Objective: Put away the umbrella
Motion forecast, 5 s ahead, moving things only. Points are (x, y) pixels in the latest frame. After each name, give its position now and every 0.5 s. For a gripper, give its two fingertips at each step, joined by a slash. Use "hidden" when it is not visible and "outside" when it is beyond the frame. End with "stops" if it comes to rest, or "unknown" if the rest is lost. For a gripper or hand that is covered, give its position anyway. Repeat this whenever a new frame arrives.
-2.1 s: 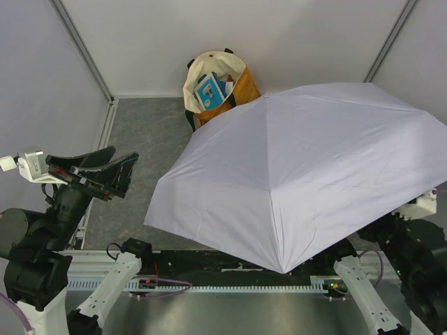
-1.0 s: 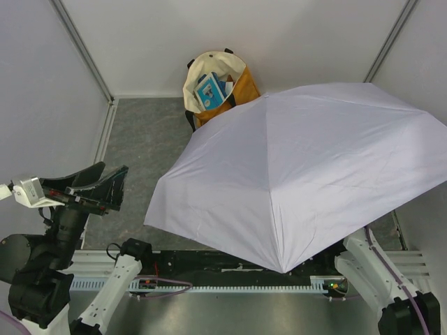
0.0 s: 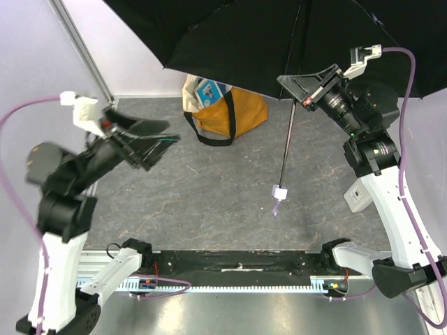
lavender folding umbrella: (299, 45) (299, 47) (306, 47) (309, 53) (310, 60) (308, 59) (304, 56) (292, 54) (287, 53) (282, 51) (287, 52)
robot's left gripper: (170, 121)/(180, 133) (264, 149)/(267, 155) (291, 159)/(293, 163) (297, 161)/(297, 161) (287, 159)/(287, 159) (288, 159)/(288, 159) (260, 146)/(264, 156) (300, 169)/(297, 176) (313, 167)/(313, 167) (298, 153)/(298, 153) (290, 150)/(290, 150)
robot's right gripper: (281, 77)/(281, 77) (279, 89)/(279, 89) (289, 91)/(289, 91) (288, 99)/(288, 99) (289, 83)/(301, 89) (290, 88)/(290, 89) (281, 84)/(281, 84) (300, 88)/(299, 87) (301, 83)/(300, 82) (295, 53)/(298, 58) (283, 38)/(296, 46)

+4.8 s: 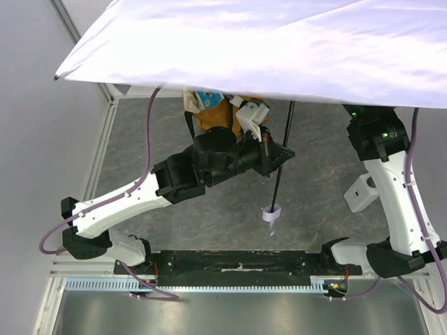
lavender folding umbrella: (279, 50) (295, 54) (301, 54) (305, 51) (308, 48) (306, 53) (302, 67) (297, 81) (302, 74) (311, 61) (315, 65)
robot's left gripper: (293, 152)/(293, 152) (288, 151)/(288, 151) (287, 151)/(287, 151) (287, 151)/(287, 151) (283, 142)/(283, 142) (284, 157)/(284, 157) (284, 169)/(284, 169) (259, 163)/(270, 171) (280, 189)/(284, 193) (296, 182)/(296, 183) (295, 161)/(295, 161)
robot's right gripper: (285, 41)/(294, 48) (294, 36)/(306, 46) (312, 15)/(316, 26) (321, 10)/(323, 19) (312, 17)/(312, 18) (311, 59)/(312, 60) (301, 64)/(302, 66) (265, 90)/(267, 92) (276, 82)/(277, 84) (322, 58)/(322, 61) (303, 94)/(304, 96)

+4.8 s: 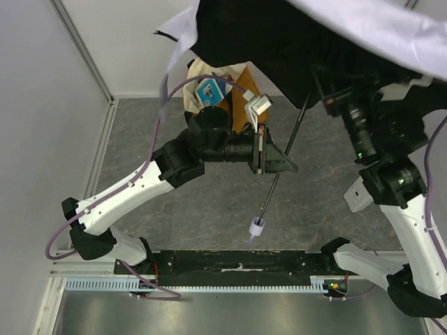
lavender folding umbrella: (316, 53) (314, 86) (317, 73) (333, 94) (307, 113) (287, 114) (267, 116) (260, 116) (282, 110) (282, 100) (288, 96)
robot's left gripper: (296, 165)/(296, 165) (299, 162)/(302, 163) (286, 183)/(287, 184) (298, 193)/(298, 193) (249, 202)/(255, 208) (185, 186)/(197, 190) (206, 173)/(217, 176) (242, 187)/(244, 187) (201, 174)/(205, 174) (240, 175)/(245, 179) (278, 185)/(283, 190)
robot's right gripper: (314, 66)/(315, 69) (300, 99)/(301, 101) (289, 86)/(290, 89) (311, 107)/(312, 109) (285, 129)/(287, 131) (281, 114)/(284, 115) (271, 117)/(273, 118) (267, 120)/(269, 121) (283, 115)/(286, 116) (281, 108)/(282, 109) (294, 103)/(294, 103)

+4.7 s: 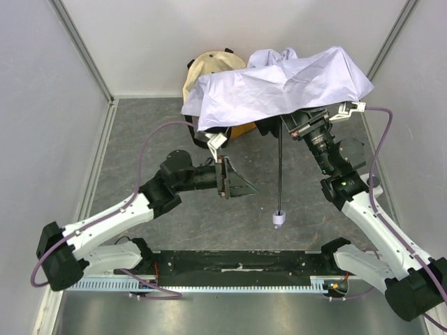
lavender folding umbrella: (278, 96) (292, 96) (306, 96) (302, 115) (302, 117) (300, 111) (304, 115) (311, 124) (300, 129) (284, 126) (262, 107)
robot's left gripper: (255, 186)/(260, 189) (283, 188)/(288, 192) (287, 191)/(287, 191) (283, 207)/(283, 207) (272, 186)/(277, 189) (276, 185)/(282, 190) (271, 199)/(274, 201) (269, 198)/(269, 198) (262, 208)/(262, 208) (264, 205)/(264, 205) (260, 141)/(260, 141)
robot's right gripper: (278, 104)/(279, 105) (299, 103)/(298, 103) (299, 107)/(299, 108) (293, 131)/(293, 132) (286, 130)/(287, 132) (286, 123)/(287, 125) (297, 114)/(299, 116) (302, 126)/(303, 127) (294, 145)/(294, 147) (288, 138)/(288, 140) (262, 162)/(262, 162)

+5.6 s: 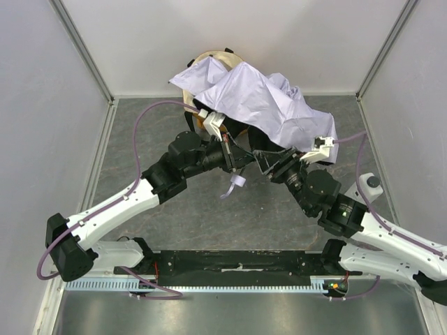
lavender folding umbrella: (260, 110) (269, 116) (278, 124) (263, 155) (259, 168) (253, 173) (247, 178) (243, 182) (240, 188) (248, 197) (248, 200)
robot's left gripper: (258, 157)/(258, 157) (267, 166)/(267, 166) (254, 180)/(258, 183) (195, 201)/(201, 208) (203, 181)/(220, 184) (208, 205)/(211, 205) (202, 206)/(208, 206) (192, 194)/(203, 201) (204, 201)/(213, 203) (205, 207)/(210, 207) (208, 209)/(213, 209)
robot's right gripper: (255, 150)/(264, 153) (263, 125)/(267, 129) (267, 137)/(272, 139) (266, 165)/(271, 164) (255, 180)/(260, 179) (256, 179)/(261, 177) (252, 192)/(256, 189) (245, 192)/(248, 190) (243, 196)/(247, 195) (248, 208)/(259, 205) (256, 221)/(266, 219)

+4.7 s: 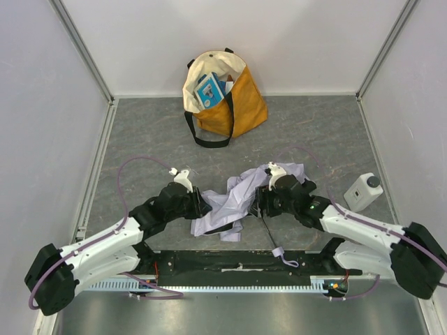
lavender folding umbrella: (248, 200) (249, 198) (250, 188) (254, 174) (258, 160) (258, 154) (251, 163) (243, 173) (239, 177) (237, 176) (227, 175)
robot's left gripper: (206, 208)/(211, 207) (208, 209)/(213, 209) (207, 203)/(212, 203) (195, 188)/(201, 188) (190, 181)/(197, 188) (216, 185)/(224, 185) (217, 179)/(226, 178) (184, 169)/(193, 183) (218, 156)/(229, 161) (230, 152)/(233, 152) (223, 150)/(226, 150)
robot's right gripper: (249, 210)/(262, 206) (258, 220)/(262, 220) (252, 205)/(252, 205) (250, 190)/(250, 190) (263, 174)/(263, 174) (264, 173)/(264, 173) (258, 182)/(258, 182) (257, 192)/(257, 192) (253, 195)/(253, 195) (252, 194)/(252, 194) (251, 188)/(260, 178)

